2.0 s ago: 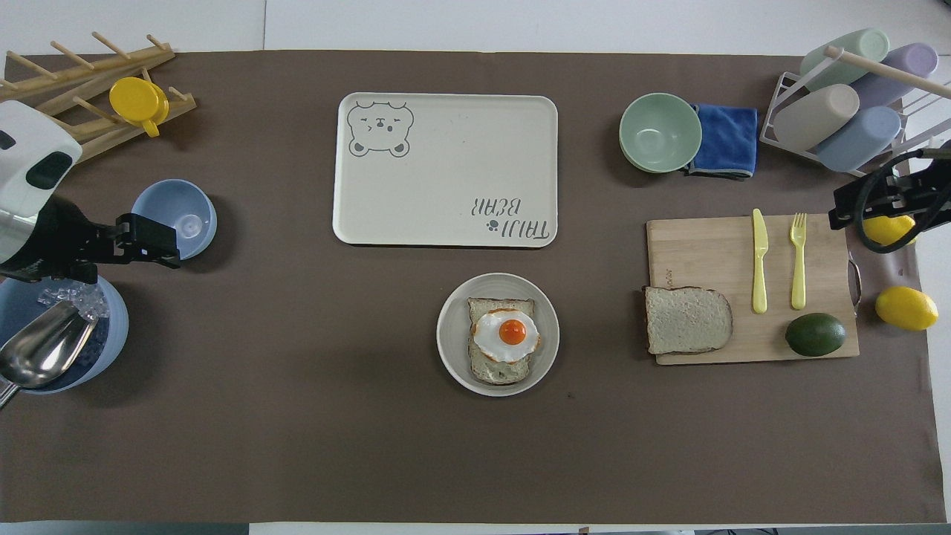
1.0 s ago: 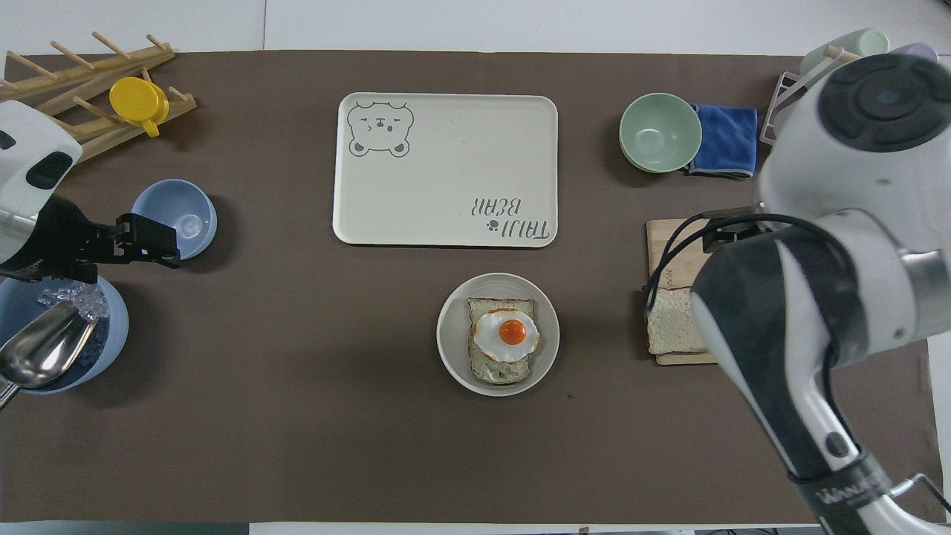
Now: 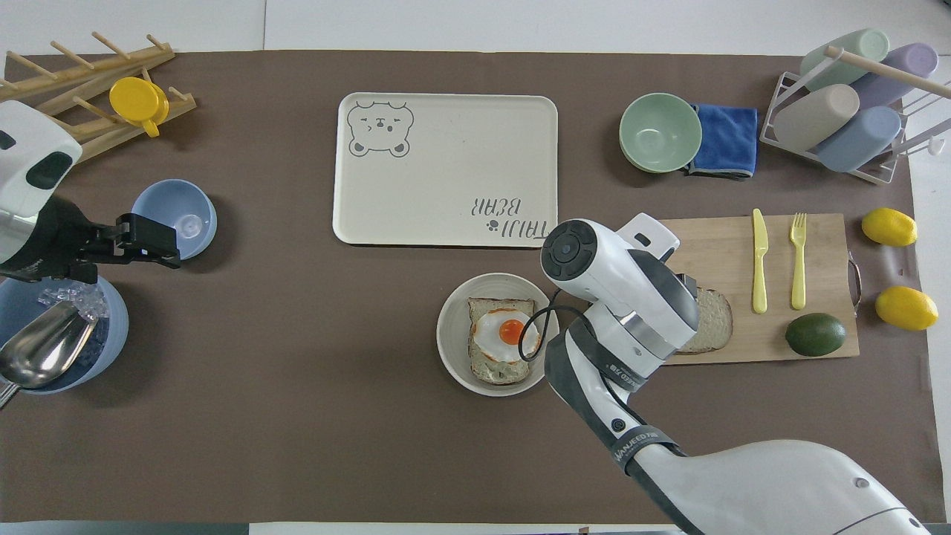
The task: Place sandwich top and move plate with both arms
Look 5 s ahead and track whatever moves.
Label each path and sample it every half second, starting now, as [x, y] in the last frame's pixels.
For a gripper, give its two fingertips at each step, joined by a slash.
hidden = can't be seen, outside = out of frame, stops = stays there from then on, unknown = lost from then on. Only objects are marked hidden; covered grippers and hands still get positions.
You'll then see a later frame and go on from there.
plain bread slice: [687, 320] [687, 320] [687, 320] [665, 308] [630, 296] [558, 304] [511, 316] [496, 323] stops
robot's right gripper: [679, 293]/[625, 297] [686, 308]/[632, 312] [677, 320]/[644, 322] [664, 314]/[657, 315] [640, 302]/[634, 302] [563, 310]/[557, 310] [514, 320]/[508, 321] [504, 323]/[499, 324] [490, 333]/[484, 333] [493, 337]/[450, 338] [563, 275]/[498, 270]

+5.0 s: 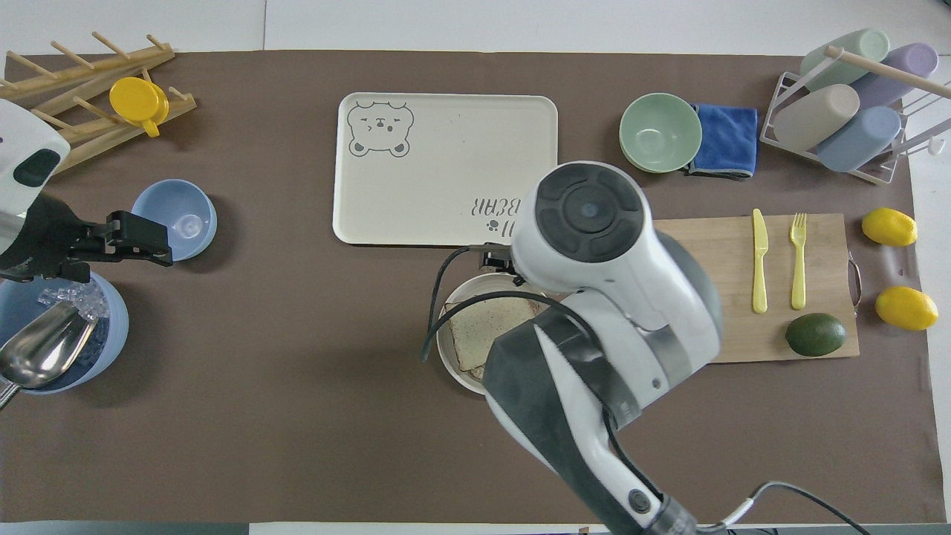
robot's left gripper: [163, 255]/[85, 272] [177, 250]/[102, 266] [263, 265]/[197, 277] [345, 276]/[289, 286] [403, 287]/[349, 293] [426, 308]/[374, 310] [440, 323]/[393, 325] [451, 335]/[414, 338] [446, 337]/[421, 341] [442, 337]/[436, 338] [440, 337]/[438, 337]
robot's right gripper: [572, 270]/[507, 265] [760, 244]/[685, 236] [915, 256]/[823, 256] [889, 252]/[805, 254] [910, 260]/[828, 262] [902, 260]/[822, 263] [915, 260]/[834, 262] [931, 259]/[849, 259] [923, 259]/[843, 258] stops

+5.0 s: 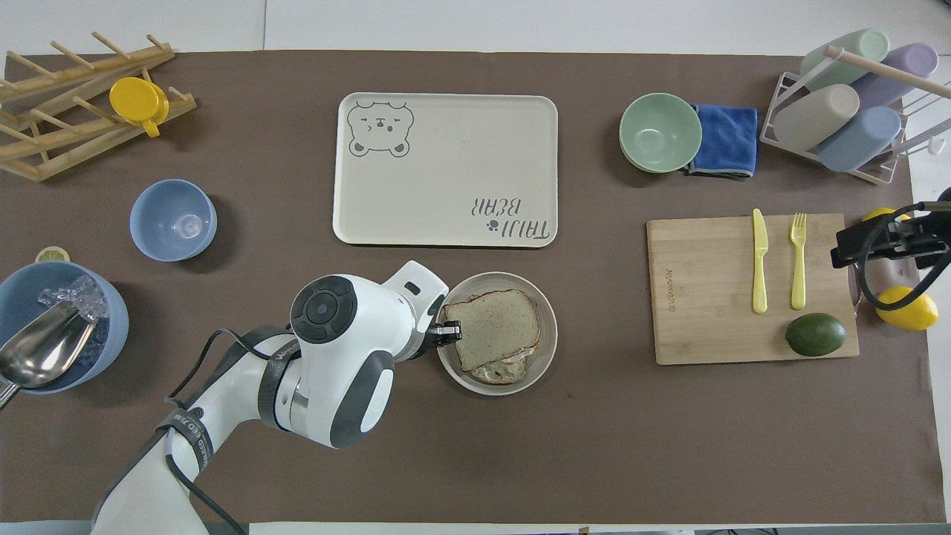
plain bread slice: [493, 327] [471, 298] [406, 193] [416, 155] [435, 159] [446, 166] stops
round white plate: [495, 333] [474, 307] [417, 204] [424, 165] [441, 168] [452, 175] stops
bread slice with fried egg: [499, 340] [477, 314] [418, 212] [425, 174] [442, 177] [453, 184] stops
robot's left gripper: [440, 337]/[438, 337] [414, 315]/[412, 315] [352, 227]/[350, 228] [364, 182]/[362, 183] [386, 181]/[384, 181] [398, 183]/[386, 187] [386, 160]/[339, 178] [249, 146]/[189, 168] [145, 205]/[68, 226] [151, 262]/[70, 276] [157, 251]/[78, 263]

